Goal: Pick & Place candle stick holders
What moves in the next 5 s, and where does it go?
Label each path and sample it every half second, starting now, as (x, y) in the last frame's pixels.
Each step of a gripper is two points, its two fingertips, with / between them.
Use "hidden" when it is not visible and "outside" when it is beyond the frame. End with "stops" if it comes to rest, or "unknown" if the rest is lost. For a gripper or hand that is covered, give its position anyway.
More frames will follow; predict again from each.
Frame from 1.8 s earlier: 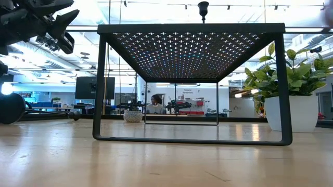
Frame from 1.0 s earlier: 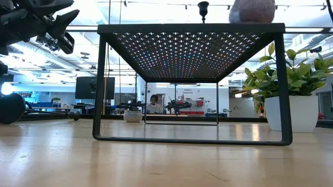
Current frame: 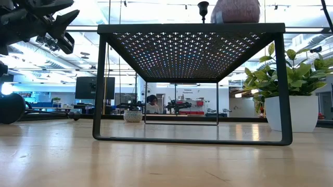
robot's left gripper: (78, 10)/(72, 2) (78, 10)/(72, 2) (78, 10)/(72, 2) (78, 10)/(72, 3) (79, 12)/(73, 4) (80, 16)/(75, 8) (73, 36)/(74, 32) (51, 54)/(53, 53) (44, 70)/(46, 69) (44, 78)/(55, 78) (48, 88)/(60, 89)
robot's right gripper: (237, 22)/(237, 22) (235, 21)/(236, 24) (230, 22)/(232, 30) (220, 20)/(222, 26) outside outside outside outside outside outside outside

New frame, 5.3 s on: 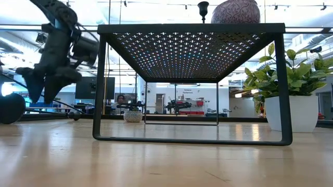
black candlestick holder: (38, 111) (38, 111) (39, 111) (40, 111) (48, 104) (70, 77) (95, 44) (112, 27) (122, 25) (138, 26) (154, 27)
robot's left gripper: (35, 105)/(48, 106) (39, 119)/(52, 118) (48, 119)/(55, 118) (52, 118)/(52, 118) (54, 116)/(55, 116) (85, 80)/(86, 80) (108, 42)/(108, 42) (121, 16)/(121, 16) (130, 18)/(130, 18) (145, 25)/(145, 24) (161, 25)/(161, 25)

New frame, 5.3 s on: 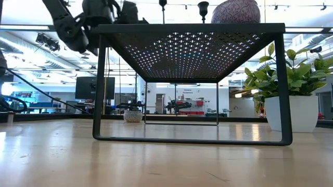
black candlestick holder: (164, 28) (175, 30) (178, 30) (179, 30) stops
robot's left gripper: (170, 30)/(170, 29) (182, 34)/(182, 33) (183, 37)/(183, 36) (185, 35)/(185, 34) (185, 39)/(185, 38) (186, 39)/(186, 37) (185, 41)/(187, 36) (182, 41)/(185, 34) (163, 38)/(164, 31) (128, 75)/(136, 70) (118, 83)/(126, 77)

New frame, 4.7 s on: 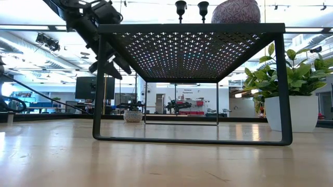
robot's left gripper: (124, 79)/(132, 73) (117, 83)/(127, 78) (124, 96)/(134, 93) (122, 108)/(132, 106) (122, 111)/(132, 110) (122, 115)/(132, 114) (123, 115)/(133, 114) (124, 111)/(134, 109) (123, 112)/(133, 110) (123, 114)/(133, 113) (124, 114)/(133, 113)

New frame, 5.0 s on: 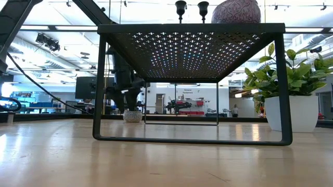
white patterned bowl: (133, 116) (133, 116) (134, 116) (132, 116) (130, 116) (129, 104) (124, 84) (116, 55) (109, 29) (113, 8) (128, 4)
robot's left gripper: (124, 114)/(133, 113) (126, 114)/(131, 113) (125, 114)/(129, 113) (127, 114)/(128, 113) (125, 114)/(125, 114) (124, 103)/(124, 103) (121, 84)/(121, 84) (116, 55)/(116, 55) (109, 34)/(109, 34) (113, 8)/(113, 8) (126, 15)/(126, 15)

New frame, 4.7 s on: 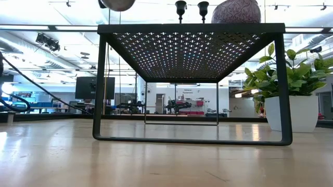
white patterned bowl: (118, 1) (134, 7) (151, 7) (168, 10) (180, 16) (185, 18) (189, 20) stops
robot's left gripper: (118, 2)/(118, 2) (134, 17)/(134, 17) (150, 10)/(150, 10) (165, 21)/(165, 21) (176, 29)/(176, 29) (178, 32)/(178, 32) (182, 32)/(182, 29) (186, 27)/(187, 23) outside outside outside

